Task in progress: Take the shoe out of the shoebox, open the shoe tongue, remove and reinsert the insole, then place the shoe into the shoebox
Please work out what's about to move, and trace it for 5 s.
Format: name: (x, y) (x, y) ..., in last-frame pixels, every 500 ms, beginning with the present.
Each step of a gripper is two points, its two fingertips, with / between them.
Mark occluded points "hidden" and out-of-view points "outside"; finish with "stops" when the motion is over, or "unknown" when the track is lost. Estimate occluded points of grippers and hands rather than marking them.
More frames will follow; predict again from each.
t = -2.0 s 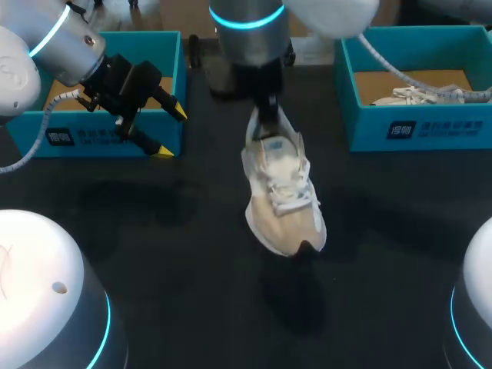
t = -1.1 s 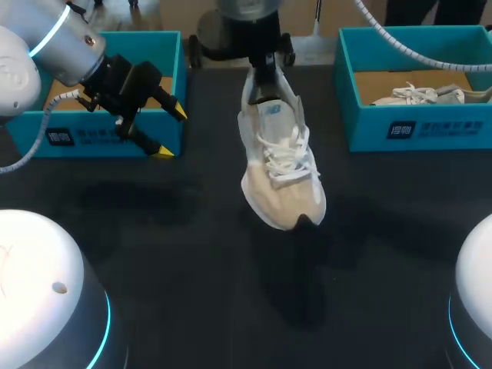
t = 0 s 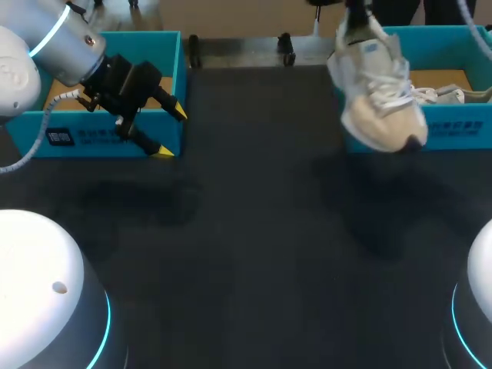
white and beige sneaker: (378, 87) (394, 80) (401, 81) (434, 63) (464, 46) (477, 36) (477, 33) (469, 32) (455, 27) (447, 20) (438, 16)
robot's right gripper: (355, 31)/(354, 26) (372, 25)/(371, 20) (379, 28)/(378, 23) (411, 12)/(410, 8) (443, 1)/outside outside outside outside outside outside outside

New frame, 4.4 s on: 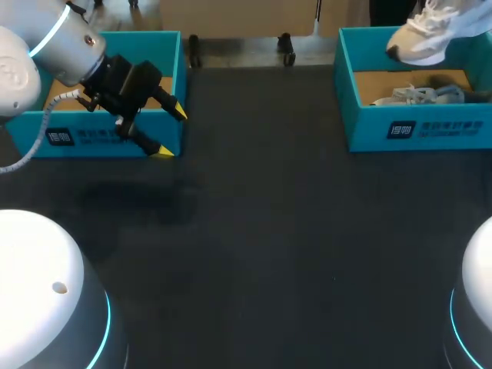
white and beige sneaker: (449, 21) (438, 16) (438, 13) (439, 8) (436, 18) (434, 33) (433, 47) (432, 58) (431, 64) (433, 62) (434, 56)

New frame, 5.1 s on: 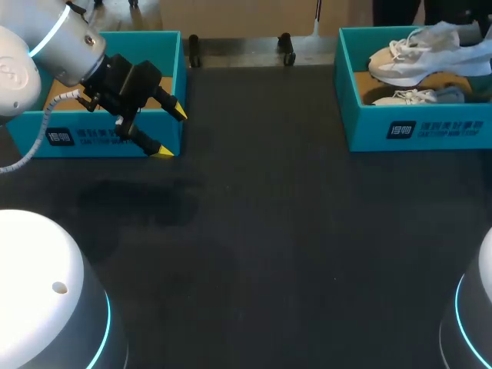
white and beige sneaker: (434, 55) (432, 53) (431, 52) (429, 54) (427, 58) (424, 62) (421, 67) (419, 71) stops
robot's right gripper: outside outside (490, 37)/outside (489, 41)/outside (486, 46)/(490, 44) (483, 51)/(488, 50) (479, 59)/(484, 58) (476, 66)/(481, 65) (473, 69)/(481, 67) (469, 66)/(485, 63) (456, 56)/(479, 51)

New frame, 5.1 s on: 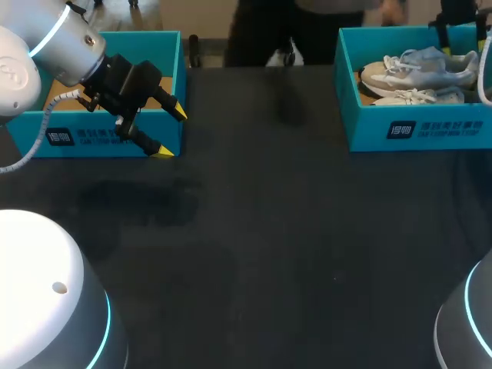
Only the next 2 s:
robot's left gripper: (182, 121)/(171, 154) (182, 121)/(171, 154) (182, 118)/(172, 151) (171, 100)/(179, 126) (154, 102)/(179, 118)
robot's right gripper: (453, 55)/(478, 50) (439, 49)/(472, 44) (436, 50)/(475, 43) (438, 61)/(476, 52) (440, 71)/(478, 65)

